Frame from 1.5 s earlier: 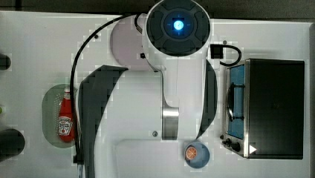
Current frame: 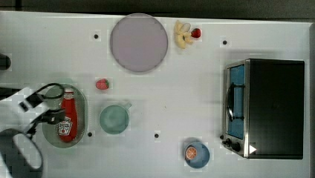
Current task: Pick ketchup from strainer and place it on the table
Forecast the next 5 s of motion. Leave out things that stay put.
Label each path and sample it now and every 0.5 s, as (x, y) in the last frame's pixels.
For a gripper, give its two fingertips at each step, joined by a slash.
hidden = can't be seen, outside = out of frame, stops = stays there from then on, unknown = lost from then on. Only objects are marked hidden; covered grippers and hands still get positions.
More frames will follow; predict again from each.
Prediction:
red ketchup bottle: (67, 117) (67, 117) (67, 116) (67, 115) (67, 115) (63, 112) (34, 98) (63, 74) hidden hidden hidden
gripper: (60, 112)/(29, 108) (53, 123)/(26, 125) (66, 122)/(43, 123) (74, 129)/(53, 129) (72, 127)/(57, 127) (67, 130)/(51, 128) (31, 117)/(12, 112) (60, 92)/(41, 84) (141, 70)/(125, 59) (181, 81)/(167, 71) (171, 97)/(158, 89)

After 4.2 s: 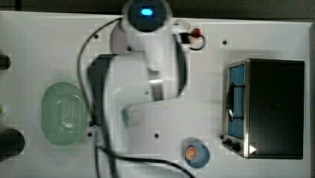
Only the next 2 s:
gripper: (160, 70)/(145, 60) (181, 85)/(167, 76) (169, 103)/(155, 96) (170, 106)/(151, 98) (184, 79)/(160, 64)

